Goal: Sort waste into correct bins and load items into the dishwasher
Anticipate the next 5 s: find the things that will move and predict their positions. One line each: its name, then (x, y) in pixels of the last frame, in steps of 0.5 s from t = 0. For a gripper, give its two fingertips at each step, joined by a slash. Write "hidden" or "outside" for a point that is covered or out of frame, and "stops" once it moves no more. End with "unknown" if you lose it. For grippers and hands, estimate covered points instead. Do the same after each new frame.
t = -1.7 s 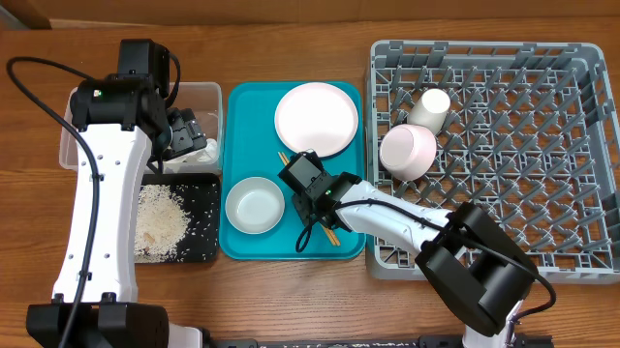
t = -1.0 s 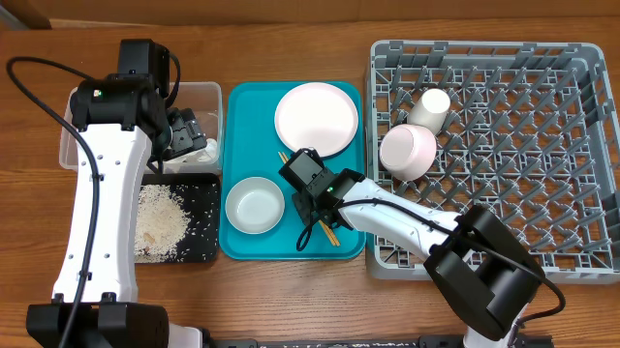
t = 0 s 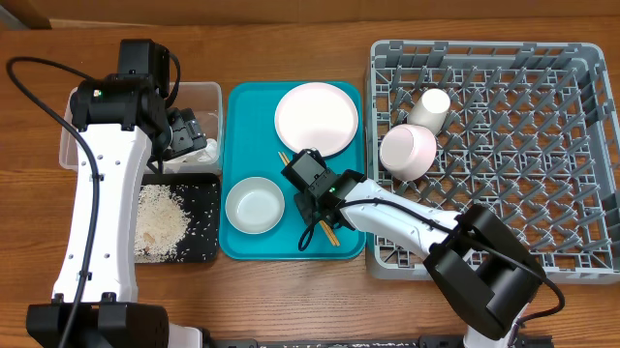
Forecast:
wooden chopstick: (310, 198) (310, 198) (310, 198) (310, 198) (310, 198) (310, 198) (310, 198) (312, 198) (315, 197) (312, 196) (317, 187)
robot's right gripper: (312, 202)/(321, 199) (311, 203)/(320, 200) (309, 204)/(320, 199) (308, 205)/(319, 200) (312, 201)/(324, 197) (313, 203)/(325, 198) (312, 203)/(324, 198) (313, 205)/(325, 200) (317, 203)/(321, 202) (316, 209)/(317, 208) (303, 179)/(303, 178)

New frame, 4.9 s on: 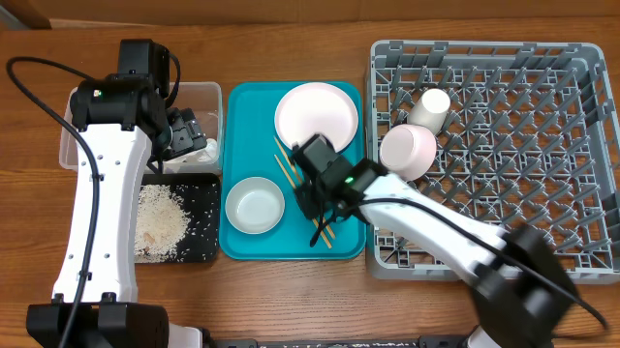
wooden chopstick: (305, 189) (367, 180) (428, 172) (449, 179) (445, 192) stops
robot's right gripper: (307, 192)/(307, 192) (392, 166)/(393, 166) (452, 174)/(452, 174) (443, 176)/(457, 178) (392, 160)/(410, 165) (318, 176)/(350, 176) (305, 190)/(323, 188) (313, 195)/(317, 195) (307, 196)/(318, 194) (305, 200)/(313, 197) (304, 200)/(311, 196)

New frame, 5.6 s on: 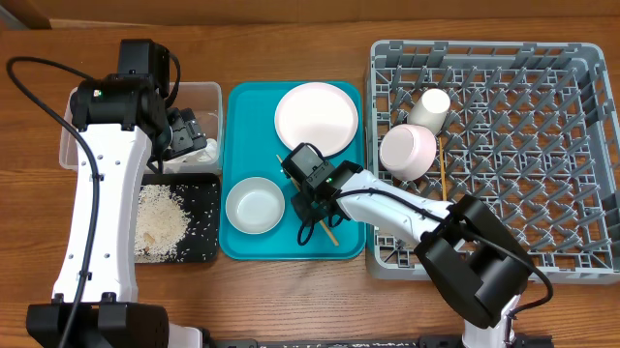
wooden chopstick: (307, 200) (307, 200) (303, 189) (354, 187) (406, 185) (444, 185) (428, 194) stops
robot's right gripper: (306, 209)/(315, 204) (310, 207)/(310, 207) (307, 193)/(307, 193) (407, 171)/(407, 171) (445, 172)/(445, 172) (447, 176)/(454, 176) (400, 167)/(406, 167) (292, 192)/(298, 189) (234, 232)/(242, 226) (270, 209)/(273, 207) (302, 203)/(303, 203)

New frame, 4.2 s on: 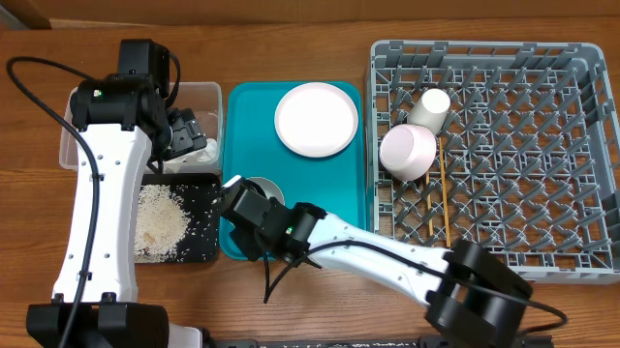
pale grey bowl: (255, 205) (254, 205) (254, 206) (254, 206) (265, 207) (284, 209) (303, 211) hidden (314, 214) (314, 214) (315, 200)
robot's right gripper: (246, 228)/(250, 225) (282, 206)/(285, 205) (313, 199)/(313, 199) (259, 210)/(259, 210) (295, 213)/(295, 213) (325, 203)/(326, 203) (288, 206)/(309, 201) (290, 229)/(306, 224) (285, 237)/(300, 231) (295, 242)/(304, 238) (294, 238)/(294, 238)

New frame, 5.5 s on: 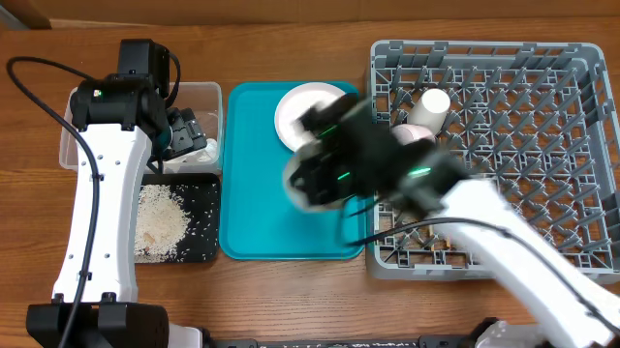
pale grey bowl: (316, 177) (365, 181) (406, 190) (409, 197) (410, 198) (411, 201) (410, 206) (405, 205) (395, 203) (397, 205) (402, 206)
robot's right gripper: (293, 185)/(293, 185) (381, 143)/(381, 143) (419, 182)/(419, 182) (421, 190)/(421, 190) (424, 188)/(424, 188) (424, 189)/(424, 189) (423, 193)/(423, 193) (420, 187)/(420, 187) (406, 194)/(406, 194) (407, 198)/(407, 198) (414, 197)/(414, 197)

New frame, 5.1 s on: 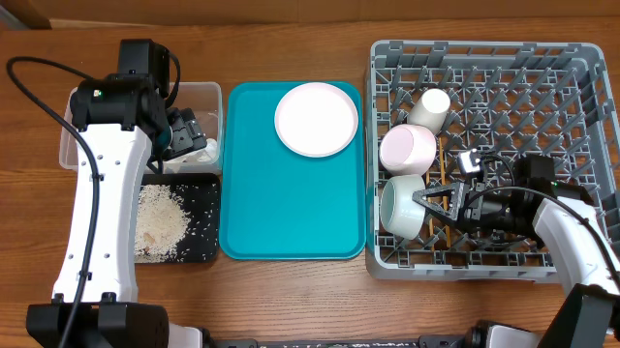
pale grey bowl: (403, 207) (401, 212) (400, 218) (400, 222) (400, 223) (401, 224) (405, 225) (410, 227) (410, 224) stops
robot's right gripper: (414, 197)/(414, 198) (413, 201)/(413, 202) (429, 195)/(432, 199) (466, 172)/(468, 174) (393, 208)/(393, 208) (383, 220)/(383, 220) (391, 229)/(391, 229) (417, 225)/(418, 225) (381, 148)/(383, 149) (328, 129)/(332, 129) (309, 151)/(315, 151)

